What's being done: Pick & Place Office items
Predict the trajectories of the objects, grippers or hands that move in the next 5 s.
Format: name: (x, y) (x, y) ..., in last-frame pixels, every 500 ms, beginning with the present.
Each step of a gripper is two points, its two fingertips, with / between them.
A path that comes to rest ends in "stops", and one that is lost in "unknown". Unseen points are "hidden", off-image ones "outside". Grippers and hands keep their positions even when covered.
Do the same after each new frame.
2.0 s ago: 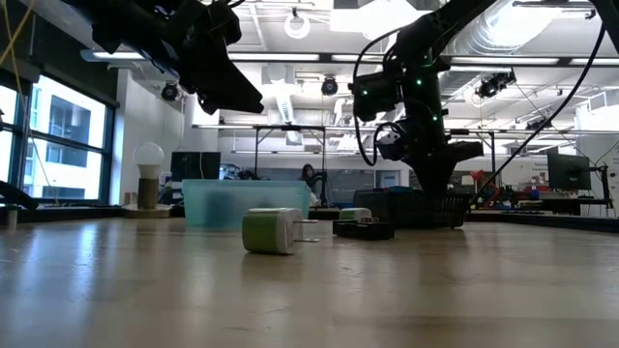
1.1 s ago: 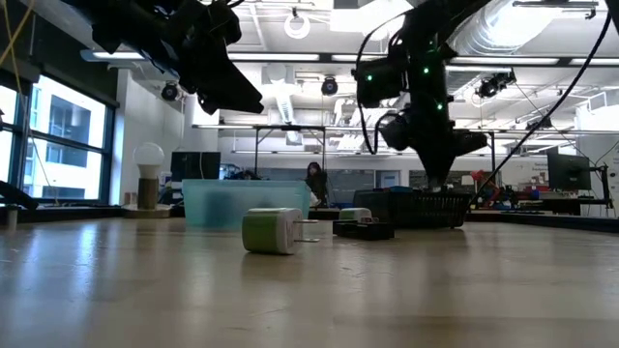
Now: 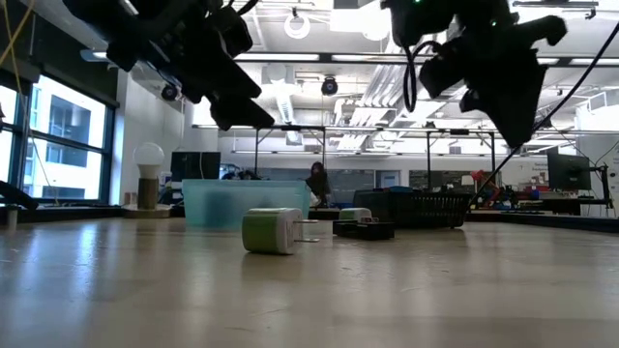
green and white charger plug: (273, 231) (273, 231) (273, 231) (273, 231) (273, 231) (273, 231) (273, 231) (274, 231) (280, 222) (286, 201) (274, 154)
robot's left gripper: (272, 123)/(259, 96) (269, 53)/(235, 51) (271, 54)/(233, 41) (296, 119)/(258, 121) (308, 157)/(274, 173) (309, 191)/(274, 214) (302, 203)/(272, 221) (297, 219)/(262, 241) (298, 236)/(273, 254) (322, 197)/(312, 203) (320, 70)/(322, 67)
robot's right gripper: (526, 141)/(520, 144) (556, 136)/(546, 137) (558, 128)/(546, 131) outside/(605, 115) outside outside outside outside outside outside outside

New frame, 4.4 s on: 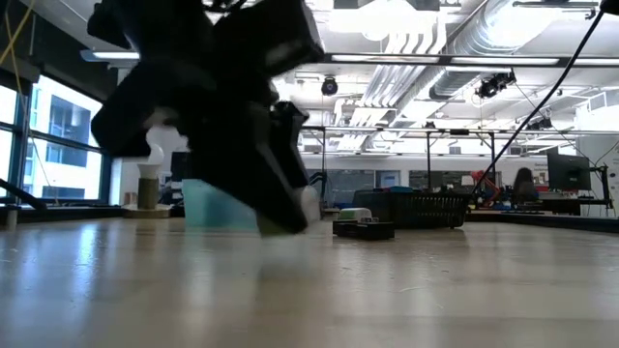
green and white charger plug: (288, 211) (276, 163) (264, 116) (241, 134) (246, 161) (245, 170) (246, 170) (246, 170) (245, 169) (241, 169) (246, 175)
robot's left gripper: (313, 219)/(301, 228) (321, 90)/(321, 89) (286, 81)/(290, 78) (247, 131)/(256, 129) (249, 163)/(259, 160) (249, 168)/(259, 165) (248, 168)/(260, 165) (251, 169)/(263, 166) (246, 158)/(258, 156) (241, 172)/(254, 169) (246, 176)/(259, 174)

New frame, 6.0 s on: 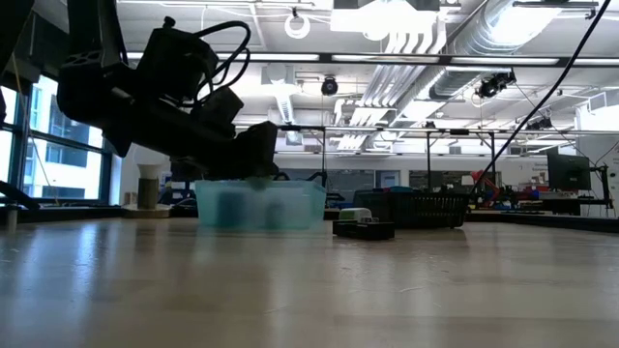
green and white charger plug: (258, 178) (259, 177) (268, 194) (274, 211) stops
robot's left gripper: (261, 178)/(274, 177) (262, 175)/(275, 173) (265, 175)/(278, 173) (264, 168)/(285, 164) (277, 102)/(295, 97) (294, 106)/(289, 91) (287, 114)/(280, 87) (255, 93)/(226, 50) (201, 61)/outside (193, 58)/outside (193, 56)/outside
robot's right gripper: outside outside outside outside outside outside (599, 7)/(578, 23) (462, 174)/(465, 161) (366, 175)/(397, 171) (356, 228)/(385, 214) (354, 242)/(383, 231)

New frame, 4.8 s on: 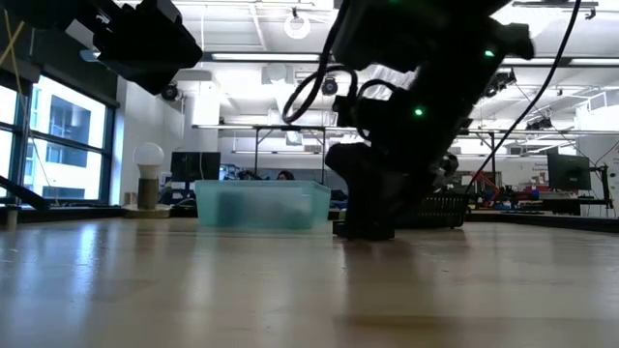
small black rectangular device: (364, 230) (360, 230) (407, 230) (475, 177) (472, 160) (439, 161) (437, 179) hidden hidden hidden hidden
robot's left gripper: (193, 57)/outside (193, 56)/outside (193, 56)/outside (192, 58)/outside (193, 57)/outside (194, 57)/outside (159, 48)/outside (160, 48)/outside (160, 48)/outside (179, 55)/outside (198, 55)/outside
robot's right gripper: (355, 239)/(383, 226) (360, 247)/(382, 238) (391, 244)/(400, 237) (496, 165)/(498, 157) (486, 157)/(480, 148) (451, 157)/(441, 149) (449, 178)/(438, 170) (450, 186)/(437, 174) (458, 183)/(443, 171) (455, 133)/(447, 119) (501, 112)/(499, 109)

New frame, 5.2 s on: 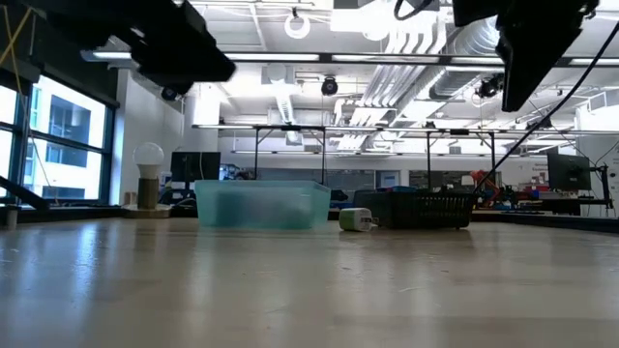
green and white charger plug: (355, 219) (355, 219) (355, 219) (355, 219) (355, 219) (355, 219) (355, 219) (352, 219) (345, 219) (338, 219) (345, 220)
robot's left gripper: (228, 72)/(171, 19) (262, 93)/(225, 49) (261, 93)/(225, 49) (251, 97)/(204, 47) (243, 109)/(196, 61) (243, 109)/(196, 61) (243, 109)/(196, 61) (243, 109)/(196, 61) (243, 109)/(195, 62) (240, 110)/(190, 60) (240, 110)/(189, 60)
robot's right gripper: (512, 110)/(509, 110) (470, 128)/(472, 135) (395, 138)/(409, 138) (354, 172)/(366, 173) (352, 196)/(365, 194) (354, 217)/(367, 210) (355, 218)/(366, 212) (353, 215)/(359, 211) (349, 227)/(354, 223) (351, 234)/(356, 230) (352, 234)/(356, 231)

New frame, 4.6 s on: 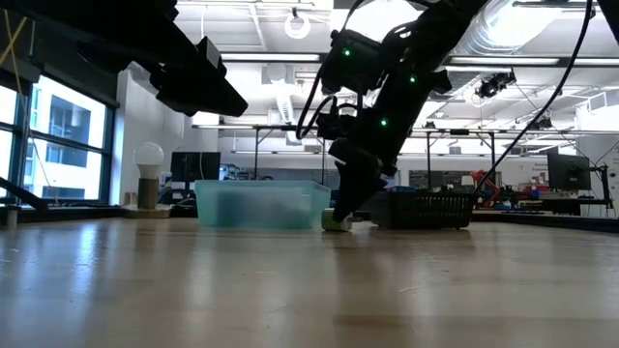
green and white charger plug: (337, 219) (349, 220) (376, 195) (380, 144) (368, 86) (341, 82) (333, 83) (329, 80) (323, 76) (322, 71) (324, 66)
robot's left gripper: (240, 110)/(189, 60) (240, 110)/(189, 60) (242, 100)/(191, 43) (281, 95)/(248, 87) (329, 37)/(293, 94) (333, 30)/(299, 104) (340, 25)/(310, 99) (342, 20)/(314, 94) (342, 24)/(317, 90) (344, 27)/(321, 89) (336, 40)/(323, 70)
robot's right gripper: (352, 234)/(356, 231) (352, 230)/(356, 227) (384, 198)/(386, 197) (402, 142)/(400, 149) (382, 77)/(377, 100) (353, 71)/(351, 95) (346, 73)/(346, 96) (340, 78)/(340, 99) (340, 76)/(340, 98) (334, 61)/(334, 86) (334, 59)/(333, 84)

